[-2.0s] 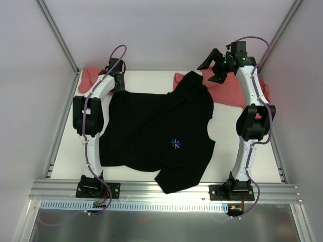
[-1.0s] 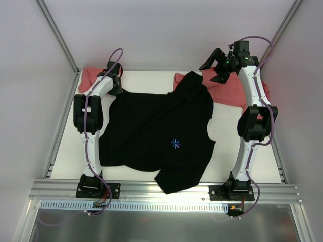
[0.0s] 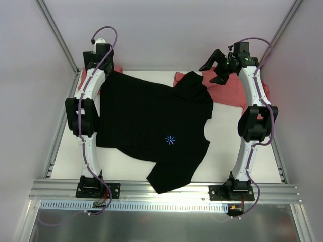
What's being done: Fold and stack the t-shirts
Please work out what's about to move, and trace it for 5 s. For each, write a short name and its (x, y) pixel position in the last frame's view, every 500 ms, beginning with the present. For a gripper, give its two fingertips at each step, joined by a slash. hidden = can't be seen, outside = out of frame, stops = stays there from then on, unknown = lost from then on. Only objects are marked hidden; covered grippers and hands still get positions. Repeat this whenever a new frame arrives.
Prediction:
robot's left gripper: (89, 68)/(104, 67) (94, 72)/(111, 68) (110, 73)/(126, 70) (112, 75)/(129, 73) (113, 76)/(129, 74) (113, 75)/(130, 73) (113, 74)/(130, 73) (114, 75)/(130, 74) (113, 75)/(130, 74) (114, 76)/(130, 75) (115, 84)/(131, 83)
robot's right gripper: (200, 70)/(210, 81) (200, 67)/(208, 77) (202, 68)/(206, 80) (198, 67)/(201, 79) (200, 74)/(202, 79) (203, 75)/(204, 78) (202, 74)/(205, 81) (200, 74)/(202, 81) (198, 80)/(198, 80) (205, 75)/(205, 75) (219, 60)/(219, 60)

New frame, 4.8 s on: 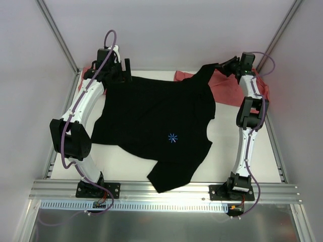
black t-shirt with blue star: (158, 122) (161, 121) (162, 121) (162, 121) (162, 121) (162, 121) (163, 121) (163, 121) (163, 121) (163, 121) (166, 122)
robot's left gripper: (115, 78)/(131, 77) (116, 84)/(131, 83) (116, 89)/(131, 87) (115, 93)/(130, 91) stops
robot's right gripper: (215, 66)/(215, 66) (217, 58)/(219, 65) (215, 83)/(223, 94) (209, 121)/(220, 131) (198, 132)/(210, 141) (189, 137)/(202, 144) (197, 138)/(213, 143) (206, 138)/(223, 140) (186, 131)/(202, 134) (181, 138)/(196, 141) (186, 141)/(202, 142)

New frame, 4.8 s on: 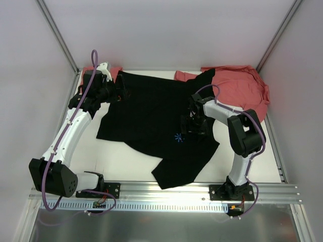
black t-shirt with blue star: (163, 121) (168, 123) (170, 123) (170, 123) (170, 123) (170, 123) (170, 123) (170, 123) (170, 123) (171, 123) (175, 120)
robot's left gripper: (115, 95)/(130, 93) (113, 95)/(129, 93) (113, 96)/(129, 93) (114, 80)/(129, 79) (118, 74)/(131, 72) (121, 83)/(136, 81) (124, 83)/(138, 82) (123, 82)/(137, 82) stops
robot's right gripper: (183, 140)/(198, 142) (193, 142)/(209, 142) (197, 136)/(214, 137) (196, 68)/(211, 74) (205, 80)/(214, 91) (213, 75)/(219, 87) (218, 87)/(226, 97) (216, 102)/(224, 112) (216, 108)/(219, 112) (221, 108)/(221, 108) (233, 95)/(233, 95)

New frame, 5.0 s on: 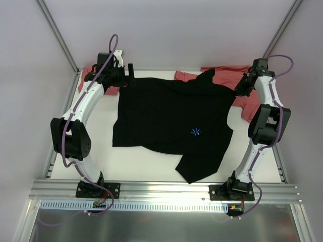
black t-shirt with blue star: (176, 119) (176, 120) (176, 120) (176, 120) (176, 120) (176, 120) (176, 120) (176, 129) (177, 134) stops
robot's left gripper: (120, 82)/(135, 82) (119, 83)/(134, 83) (121, 84)/(135, 82) (128, 93)/(140, 91) (127, 99)/(140, 98) (135, 117)/(146, 114) (139, 120)/(150, 116) (136, 135)/(147, 130) (127, 139)/(140, 133) (123, 82)/(137, 77) (119, 92)/(132, 88)
robot's right gripper: (233, 95)/(233, 95) (230, 93)/(243, 102) (215, 70)/(218, 82) (211, 70)/(215, 83) (215, 75)/(224, 86) (195, 113)/(207, 121) (193, 121)/(205, 129) (194, 135)/(207, 143) (198, 142)/(212, 150) (203, 68)/(215, 76) (197, 86)/(207, 96)

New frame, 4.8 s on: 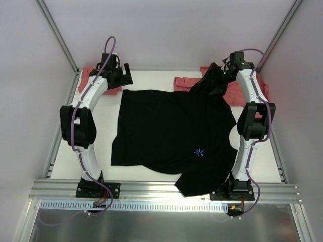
robot's left gripper: (118, 86)/(132, 83) (123, 88)/(135, 85) (120, 93)/(132, 90) (122, 95)/(133, 91) (129, 93)/(136, 89) (132, 94)/(132, 94) (131, 87)/(131, 87) (136, 91)/(136, 91) stops
robot's right gripper: (199, 84)/(209, 94) (202, 84)/(211, 95) (206, 76)/(215, 88) (206, 76)/(215, 88) (209, 74)/(217, 86) (209, 73)/(217, 85) (212, 78)/(219, 89) (218, 67)/(222, 79) (217, 71)/(220, 81) (216, 70)/(218, 80) (213, 74)/(213, 74)

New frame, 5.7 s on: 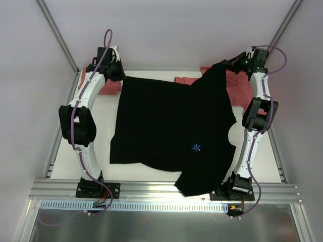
black t-shirt with blue star: (177, 128) (176, 130) (176, 134) (176, 140) (176, 142) (174, 140) (172, 137) (174, 138) stops
robot's left gripper: (126, 78)/(126, 78) (125, 83)/(125, 83) (125, 81)/(125, 81) (129, 96)/(129, 96) (127, 103)/(127, 103) (123, 118)/(123, 118) (132, 69)/(132, 69) (127, 104)/(127, 104) (117, 118)/(131, 114) (112, 112)/(128, 107) (118, 108)/(132, 103)
robot's right gripper: (222, 63)/(222, 63) (221, 70)/(221, 70) (220, 89)/(220, 89) (213, 115)/(222, 128) (221, 99)/(231, 112) (222, 85)/(230, 99) (221, 85)/(229, 99) (221, 87)/(229, 100) (220, 88)/(227, 101) (218, 88)/(226, 102) (213, 95)/(223, 108)

